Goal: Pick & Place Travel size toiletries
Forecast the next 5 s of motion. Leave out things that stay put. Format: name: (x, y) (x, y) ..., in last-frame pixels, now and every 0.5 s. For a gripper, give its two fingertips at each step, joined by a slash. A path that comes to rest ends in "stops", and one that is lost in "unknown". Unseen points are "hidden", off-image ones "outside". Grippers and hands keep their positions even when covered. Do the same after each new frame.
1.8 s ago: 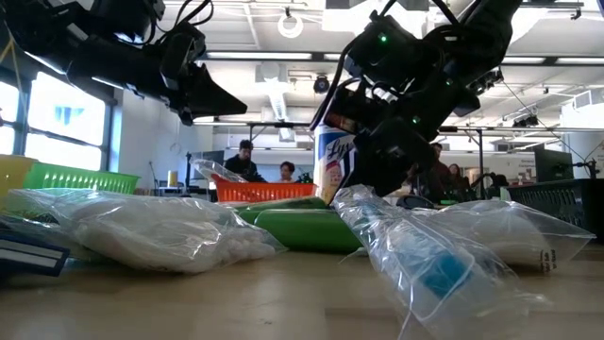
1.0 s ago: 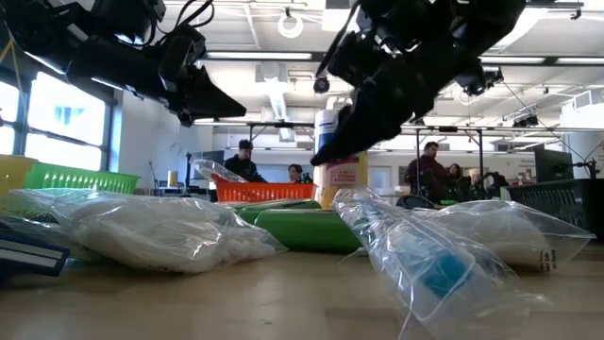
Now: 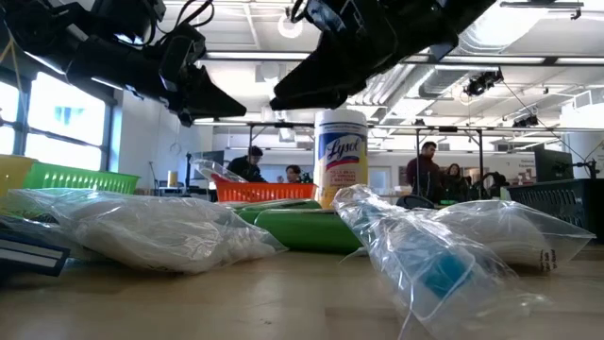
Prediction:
small green bottle: (282, 209) (282, 209) (282, 209) (282, 209) (281, 210) (280, 211) (279, 197) (287, 141) (319, 82) (385, 72) (462, 85)
robot's left gripper: (246, 112)/(246, 111) (246, 112)/(246, 112) (246, 112)/(246, 112) (246, 112)/(246, 112) (245, 115)/(245, 115) (244, 117)/(244, 117) (244, 117)/(244, 117) (244, 117)/(244, 117) (242, 123)/(242, 122) stops
robot's right gripper: (279, 93)/(275, 106) (274, 80)/(271, 95) (269, 154)/(268, 160) (291, 191)/(286, 193) (303, 227)/(297, 222) (301, 226)/(297, 222) (301, 218)/(296, 214) (303, 143)/(299, 146) (335, 89)/(331, 97) (392, 57)/(388, 70) (480, 86)/(474, 98)

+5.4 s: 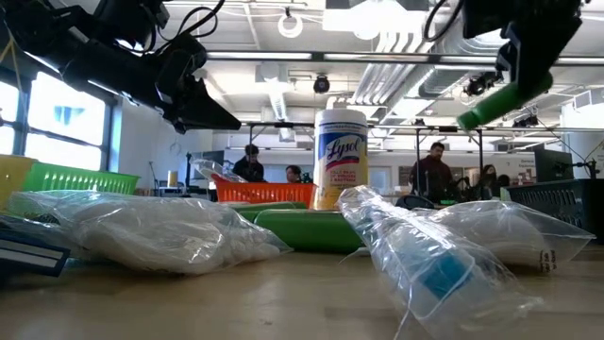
small green bottle: (505, 101) (562, 148) (587, 175) hidden hidden hidden hidden hidden hidden hidden hidden
dark gray plastic basket: (564, 210) (564, 210) (564, 210) (555, 210) stops
robot's right gripper: (526, 102)/(521, 108) (584, 146)/(583, 145) (598, 183)/(602, 181) (592, 194)/(590, 192) (602, 196)/(601, 194) (599, 196)/(595, 194) (563, 183)/(562, 182) (520, 153)/(520, 155) (426, 113)/(428, 119) (393, 97)/(396, 104) (370, 115)/(384, 126)

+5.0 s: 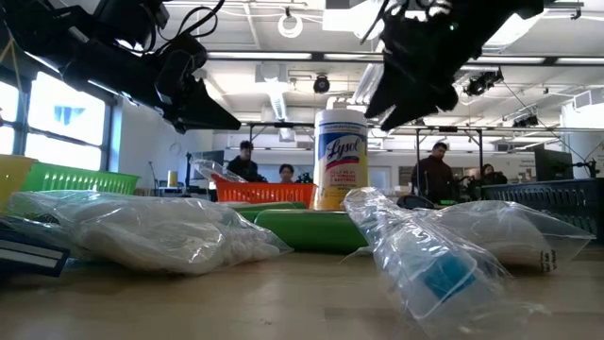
plastic-wrapped toothbrush: hidden hidden hidden hidden hidden hidden (422, 211) (410, 163) (380, 115) (365, 91) (358, 80)
robot's left gripper: (241, 126)/(241, 125) (241, 126)/(241, 126) (240, 127)/(240, 127) (239, 129)/(239, 129) (239, 129)/(239, 129) (239, 129)/(239, 129) (238, 130)/(238, 130) (238, 132)/(238, 131) (247, 112)/(249, 103) (247, 113)/(251, 98) (247, 113)/(251, 97)
robot's right gripper: (369, 118)/(385, 129) (368, 177)/(390, 181) (372, 192)/(392, 195) (376, 222)/(396, 221) (376, 223)/(396, 223) (381, 223)/(392, 223) (379, 214)/(386, 215) (348, 136)/(354, 140) (332, 90)/(336, 95) (322, 68)/(324, 74) (320, 62)/(323, 69)

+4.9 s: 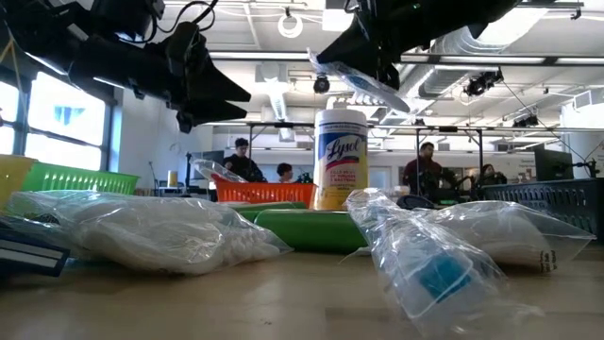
plastic-wrapped toothbrush: (360, 82) (356, 75) (355, 70) (347, 63) (344, 58) (343, 53) (342, 51) (341, 53) (336, 61) (333, 70) (332, 82)
robot's left gripper: (247, 113)/(251, 98) (250, 104)/(254, 87) (273, 95)/(273, 76) (316, 89)/(316, 70) (323, 76)/(322, 56) (333, 55)/(332, 32) (333, 51)/(333, 36) (333, 46)/(333, 42) (333, 49)/(333, 47) (332, 61)/(332, 60) (331, 73)/(331, 71)
robot's right gripper: (320, 62)/(323, 70) (317, 52)/(320, 59) (316, 48)/(318, 56) (304, 37)/(306, 46) (302, 20)/(303, 28) (302, 14)/(302, 23) (302, 14)/(302, 23) (302, 14)/(302, 23) (302, 15)/(303, 24) (302, 12)/(304, 32) outside/(324, 14)

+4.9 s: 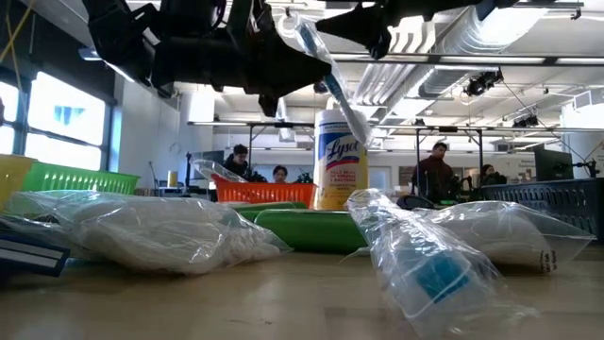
plastic-wrapped toothbrush: (332, 81) (332, 86) (332, 89) (268, 72) (204, 55) (174, 52) (148, 67) (120, 86) (92, 105) (84, 117) (75, 128)
robot's left gripper: (331, 73)/(331, 71) (330, 75)/(330, 73) (329, 79)/(329, 77) (291, 61)/(291, 59) (209, 52)/(208, 50) (176, 45)/(175, 42) (165, 60)/(165, 57) (128, 85)/(128, 83) (109, 99)/(110, 96) (104, 129)/(105, 127) (82, 130)/(83, 128)
robot's right gripper: outside/(318, 24) outside/(350, 14) outside/(352, 20) outside/(354, 25) (360, 0)/(355, 27) stops

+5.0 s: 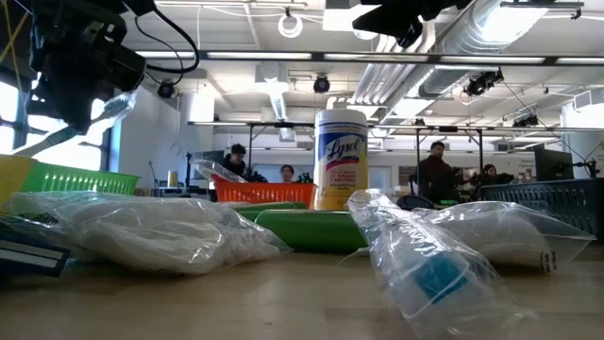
plastic-wrapped toothbrush: (75, 128) (86, 150) (96, 171) stops
robot's left gripper: (82, 130)/(83, 128) (78, 134)/(80, 130) (65, 143)/(73, 130) (120, 122)/(122, 103) (206, 63)/(204, 57) (224, 59)/(224, 55) (234, 80)/(234, 76) (241, 95)/(241, 91) (241, 85)/(242, 81) (240, 103)/(243, 99) (239, 109)/(242, 104)
robot's right gripper: (361, 3)/(354, 25) (361, 4)/(354, 26) (361, 4)/(354, 26) outside/(353, 22) outside/(351, 17) outside/(350, 16) outside/(349, 17) (350, 2)/(348, 18) (349, 3)/(347, 18) (338, 11)/(338, 24) (339, 18)/(339, 31)

